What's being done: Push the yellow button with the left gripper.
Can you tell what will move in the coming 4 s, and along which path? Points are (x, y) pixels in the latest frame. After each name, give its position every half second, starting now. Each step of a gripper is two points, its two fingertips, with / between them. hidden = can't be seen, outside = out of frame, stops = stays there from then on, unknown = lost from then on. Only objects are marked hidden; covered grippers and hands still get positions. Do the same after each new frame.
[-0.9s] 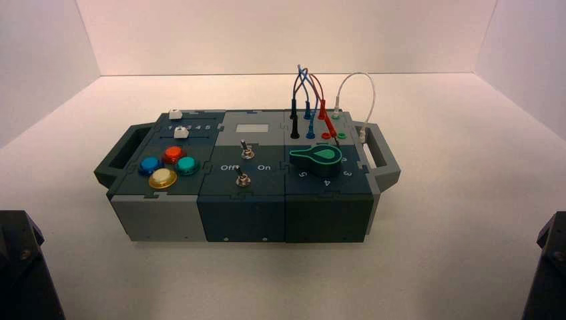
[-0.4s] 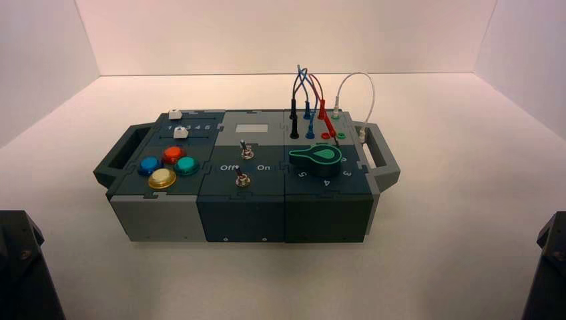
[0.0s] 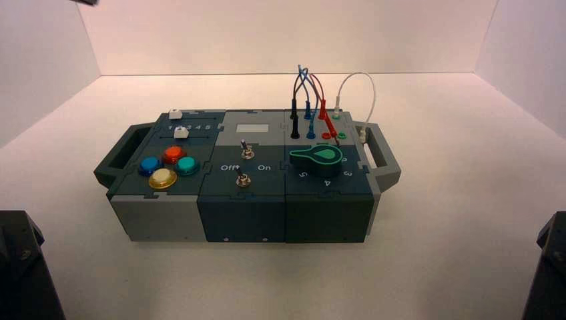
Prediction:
left gripper: (93, 5)/(97, 3) (121, 64)/(128, 58) (133, 104)/(139, 99) (144, 144)/(151, 141) (152, 172)/(158, 169) (153, 182)/(159, 179) (155, 182)/(161, 180) stops

